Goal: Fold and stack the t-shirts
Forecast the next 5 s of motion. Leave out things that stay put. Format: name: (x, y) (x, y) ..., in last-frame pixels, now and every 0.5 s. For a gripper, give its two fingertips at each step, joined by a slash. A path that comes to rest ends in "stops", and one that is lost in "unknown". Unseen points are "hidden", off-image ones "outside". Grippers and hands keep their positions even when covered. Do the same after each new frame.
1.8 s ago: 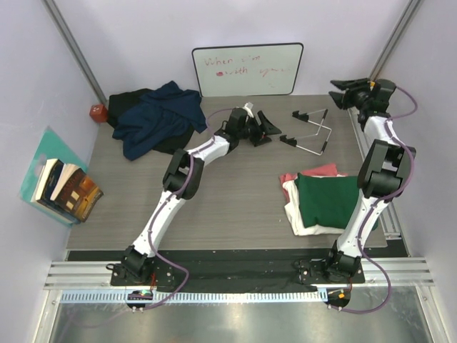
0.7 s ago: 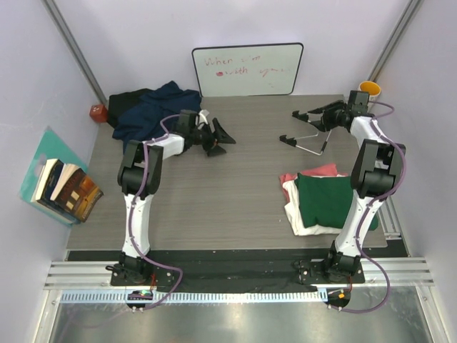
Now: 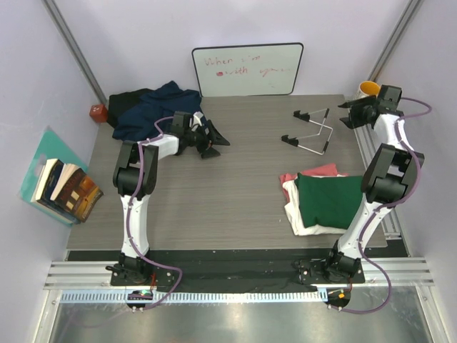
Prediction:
metal wire stand: (311, 131) (300, 124) (290, 116) (280, 109) (273, 105) (272, 108) stops
robot's left gripper: (221, 153)/(229, 144) (218, 154)/(227, 145) (212, 158)/(221, 149) (212, 160)/(220, 152) (211, 164)/(219, 156) (210, 165)/(218, 157) (210, 165)/(218, 156) (203, 162)/(215, 151) (190, 172)/(208, 158) (188, 166)/(208, 153) (150, 120)/(168, 107)
robot's right gripper: (338, 107)/(340, 119) (317, 114)/(321, 125) (302, 104)/(303, 105) (271, 92)/(271, 98) (264, 90)/(265, 101) (264, 92)/(264, 109) (265, 80)/(265, 100) (237, 134)/(255, 147) (247, 135)/(265, 148) (251, 120)/(270, 132) (253, 123)/(272, 136)

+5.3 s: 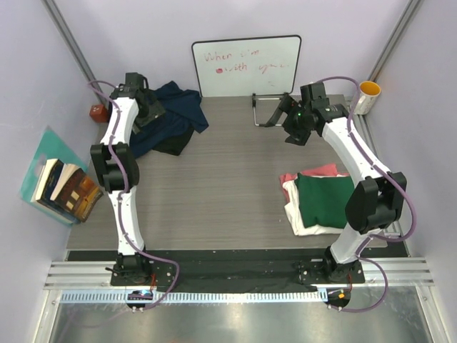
navy blue t-shirt: (159, 118) (159, 118) (163, 120) (172, 132) (169, 138) (183, 156) (195, 174) (194, 183) (193, 189) (193, 189) (188, 180)
black t-shirt: (150, 121) (150, 121) (153, 127) (165, 147) (166, 149) (163, 145) (161, 141) (160, 141) (160, 141) (160, 141) (153, 123)
robot's left gripper: (145, 132)/(162, 119) (146, 127)/(161, 116) (163, 124)/(163, 124) (149, 79)/(150, 79) (132, 60)/(133, 60) (180, 90)/(181, 89) (178, 158)/(179, 158) (150, 165)/(173, 158) (149, 148)/(166, 138) (162, 148)/(165, 147) (161, 130)/(161, 130)
robot's right gripper: (266, 126)/(285, 140) (278, 129)/(297, 143) (276, 135)/(295, 150) (265, 142)/(282, 156) (259, 145)/(276, 159) (250, 138)/(268, 150) (250, 111)/(267, 122) (219, 118)/(236, 129) (231, 136)/(247, 147) (245, 136)/(262, 149) (248, 138)/(265, 151)

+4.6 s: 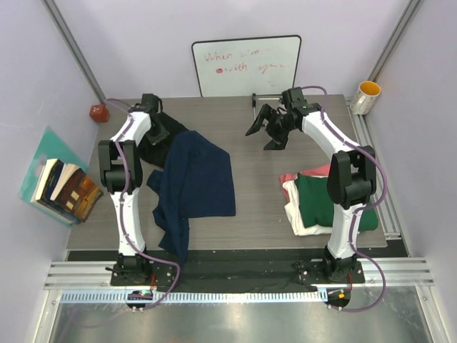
navy blue t-shirt: (193, 189) (187, 179) (182, 169) (179, 166) (179, 166) (179, 166) (179, 166) (179, 166) (179, 166) (181, 167) (185, 167)
black t-shirt: (160, 141) (152, 120) (145, 100) (142, 93) (147, 114) (144, 113) (142, 119) (140, 124) stops
robot's left gripper: (164, 145)/(164, 145) (157, 124)/(157, 124) (142, 76)/(142, 76) (118, 35)/(118, 34) (138, 97)/(138, 97) (119, 79)/(119, 79) (115, 80)/(115, 80) (124, 121)/(138, 109) (151, 190)/(166, 179) (149, 189)/(165, 179) (168, 187)/(169, 187)
robot's right gripper: (247, 135)/(263, 148) (248, 139)/(265, 152) (247, 141)/(263, 154) (246, 145)/(262, 159) (248, 147)/(264, 161) (249, 148)/(265, 162) (249, 146)/(264, 160) (248, 145)/(263, 159) (241, 146)/(256, 160) (239, 149)/(254, 162) (241, 152)/(256, 165)

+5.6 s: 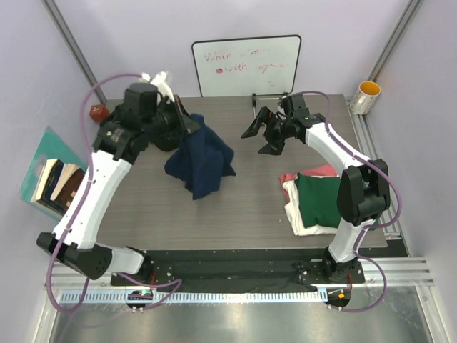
navy blue t-shirt: (200, 158) (206, 160) (198, 182) (224, 190) (226, 191) (226, 191) (226, 191) (226, 191) (226, 191) (224, 192) (215, 187)
robot's left gripper: (199, 126)/(199, 125) (193, 107)/(194, 107) (222, 156)/(222, 156) (266, 187)/(267, 187) (204, 171)/(222, 169) (152, 177)/(170, 169) (139, 182)/(157, 170) (140, 188)/(158, 177) (142, 193)/(159, 182) (142, 197)/(160, 186) (143, 198)/(160, 187)
robot's right gripper: (243, 138)/(258, 151) (246, 131)/(261, 145) (258, 132)/(275, 146) (269, 122)/(286, 132) (264, 111)/(281, 122) (214, 157)/(235, 159) (195, 180)/(215, 174) (195, 181)/(213, 175) (194, 180)/(212, 173) (192, 185)/(206, 179) (200, 178)/(200, 178)

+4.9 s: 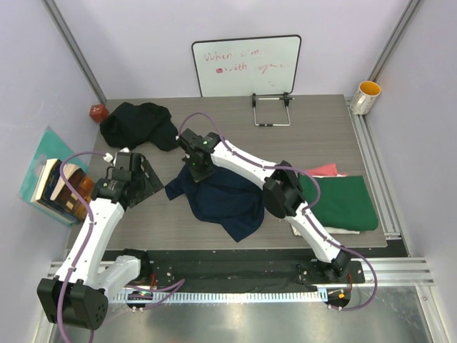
navy blue t-shirt: (221, 194) (198, 170) (259, 133) (257, 126) (243, 128) (260, 122) (266, 131) (264, 152) (257, 147) (276, 154) (276, 163)
robot's left gripper: (142, 197)/(160, 186) (146, 196)/(163, 185) (152, 192)/(169, 180) (156, 197)/(172, 185) (160, 196)/(176, 184) (166, 191)/(183, 180) (179, 175)/(195, 166) (184, 168)/(200, 159) (185, 152)/(201, 143) (219, 156)/(234, 151) (218, 152)/(234, 147)
robot's right gripper: (199, 183)/(199, 183) (195, 127)/(195, 127) (275, 19)/(275, 19) (230, 69)/(230, 69) (212, 61)/(212, 61) (254, 50)/(254, 50) (292, 59)/(292, 59) (234, 119)/(234, 119) (251, 114)/(251, 114) (304, 137)/(304, 137) (318, 156)/(324, 160)

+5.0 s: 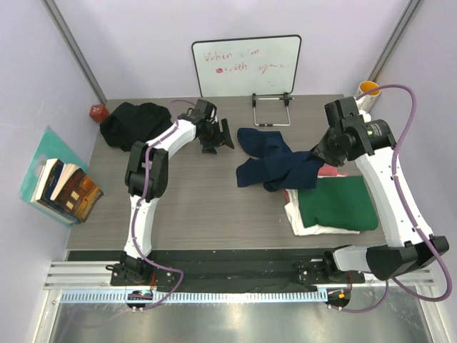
navy blue t-shirt: (276, 162) (274, 182) (273, 186) (273, 186) (273, 186) (272, 186) (272, 186) stops
robot's left gripper: (218, 152)/(234, 147) (198, 163)/(213, 156) (171, 166)/(187, 157) (161, 176)/(177, 166) (159, 180)/(175, 170) (159, 179)/(175, 169) (159, 179)/(175, 169) (159, 180)/(175, 170) (160, 180)/(175, 170) (160, 179)/(176, 169) (163, 171)/(178, 161)
robot's right gripper: (318, 156)/(324, 160) (293, 150)/(305, 154) (237, 173)/(249, 172) (216, 183)/(229, 180) (223, 187)/(236, 184) (229, 188)/(229, 188) (222, 188)/(236, 185) (221, 184)/(232, 181) (229, 185)/(229, 185) (232, 184)/(232, 184) (227, 166)/(227, 166)

